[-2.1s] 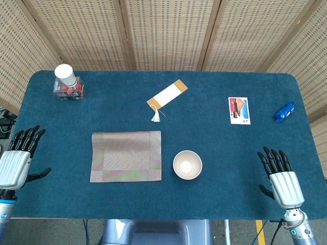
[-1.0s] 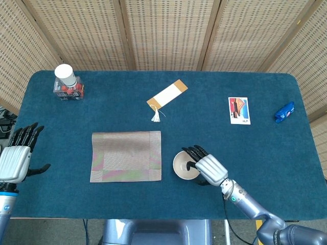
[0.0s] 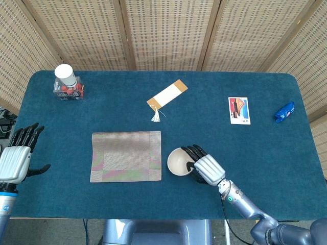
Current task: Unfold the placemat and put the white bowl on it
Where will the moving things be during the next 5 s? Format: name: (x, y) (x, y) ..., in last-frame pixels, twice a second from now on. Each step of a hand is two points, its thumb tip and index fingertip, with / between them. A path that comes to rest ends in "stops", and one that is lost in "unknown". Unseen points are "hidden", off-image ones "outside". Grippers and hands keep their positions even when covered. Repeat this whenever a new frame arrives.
white bowl: (181, 161) (197, 126) (225, 112) (230, 116) (233, 120) stops
left hand: (50, 165)/(44, 127) (51, 165)/(44, 127) (52, 163)/(46, 125) (52, 163)/(47, 126) (55, 165)/(52, 128) (66, 174)/(66, 142) (80, 191)/(86, 172) (88, 186)/(93, 173) (92, 184)/(96, 173) (92, 182)/(96, 172) (92, 179)/(95, 172)
right hand: (191, 173)/(189, 170) (205, 139)/(204, 136) (229, 124)/(229, 118) (236, 131)/(234, 119) (244, 146)/(241, 119) (254, 161)/(253, 132) (262, 179)/(264, 148) (264, 181)/(267, 150) stops

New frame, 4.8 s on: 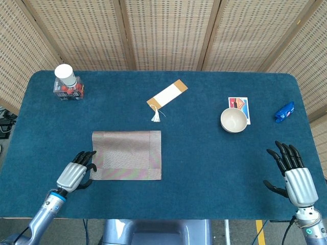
beige woven placemat: (126, 156) (127, 155) (127, 155) (126, 156) (128, 159) (125, 170) (124, 179) (121, 174) (108, 159) (105, 154) (106, 154)
left hand: (92, 180)/(96, 171) (92, 178)/(94, 174) (92, 176)/(93, 175) (90, 175)/(91, 175) (94, 183)/(96, 183) (96, 202)/(98, 203) (94, 204)/(97, 203) (80, 166)/(84, 157) (55, 141)/(56, 133) (52, 132)/(36, 112) (57, 141)/(39, 108)
right hand: (264, 181)/(267, 150) (263, 181)/(266, 150) (263, 181)/(266, 150) (263, 181)/(266, 150) (262, 181)/(265, 150) (263, 181)/(266, 150) (262, 181)/(265, 150) (261, 181)/(264, 150) (261, 182)/(263, 151) (260, 182)/(261, 151) (250, 180)/(245, 152)

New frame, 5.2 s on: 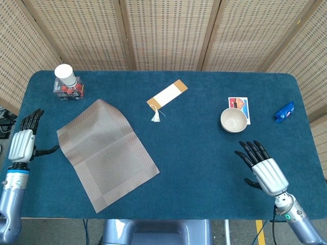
beige woven placemat: (106, 154) (106, 154) (106, 154) (106, 154) (106, 154) (106, 154) (107, 156) (114, 162) (143, 164) (157, 160) (159, 158)
left hand: (58, 146)/(43, 111) (55, 155)/(44, 118) (55, 156)/(44, 118) (55, 155)/(45, 118) (56, 156)/(45, 118) (56, 156)/(45, 118) (56, 156)/(46, 119) (57, 157)/(47, 119) stops
right hand: (244, 179)/(235, 152) (206, 175)/(192, 158) (175, 173)/(164, 165) (163, 175)/(155, 169) (160, 176)/(152, 170) (157, 173)/(151, 168) (156, 170)/(153, 169) (165, 170)/(161, 169) (190, 160)/(187, 156) (197, 147)/(192, 140) (191, 137)/(181, 129)

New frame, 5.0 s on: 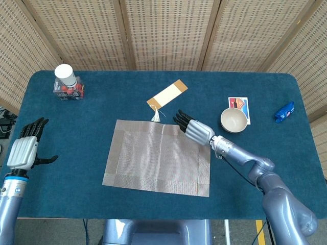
beige woven placemat: (159, 158) (159, 158) (159, 158) (159, 158) (159, 158) (159, 158) (159, 158) (158, 159) (154, 161) (146, 165) (142, 167)
left hand: (58, 156)/(49, 119) (64, 162)/(59, 125) (82, 185)/(90, 151) (94, 188)/(103, 165) (101, 185)/(109, 168) (105, 186)/(112, 170) (106, 185)/(113, 170) (108, 179)/(114, 171) (107, 177)/(111, 175) (101, 179)/(105, 177) (97, 179)/(102, 173)
right hand: (191, 137)/(181, 129) (203, 136)/(187, 117) (252, 156)/(245, 127) (263, 170)/(266, 138) (266, 173)/(272, 140) (267, 172)/(273, 139) (267, 172)/(273, 139) (267, 172)/(273, 139) stops

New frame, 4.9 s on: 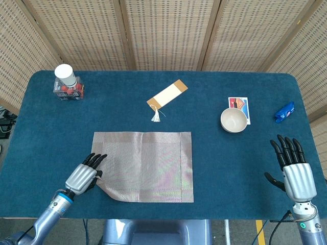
white bowl: (234, 120) (234, 120) (234, 120) (234, 120) (234, 120) (233, 120) (232, 118) (230, 117) (223, 114) (196, 123) (156, 148)
left hand: (97, 179)/(100, 177) (96, 179)/(105, 160) (87, 176)/(89, 139) (73, 168)/(71, 131) (66, 163)/(63, 126) (67, 162)/(64, 126) (67, 161)/(64, 125) (68, 161)/(65, 125) (69, 162)/(65, 125) (69, 162)/(65, 125) (67, 161)/(62, 124)
right hand: (265, 173)/(270, 140) (265, 173)/(271, 140) (265, 173)/(270, 139) (253, 161)/(252, 130) (240, 149)/(232, 121) (241, 141)/(237, 121) (237, 131)/(236, 125) (236, 128)/(235, 122) (231, 125)/(230, 118) (207, 133)/(205, 128) (168, 155)/(164, 151)

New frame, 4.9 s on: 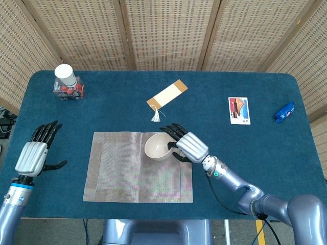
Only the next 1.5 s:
white bowl: (160, 146) (138, 156) (148, 165) (147, 164)
right hand: (173, 153)/(169, 149) (151, 161)/(146, 157) (162, 173)/(143, 152) (202, 163)/(182, 139)

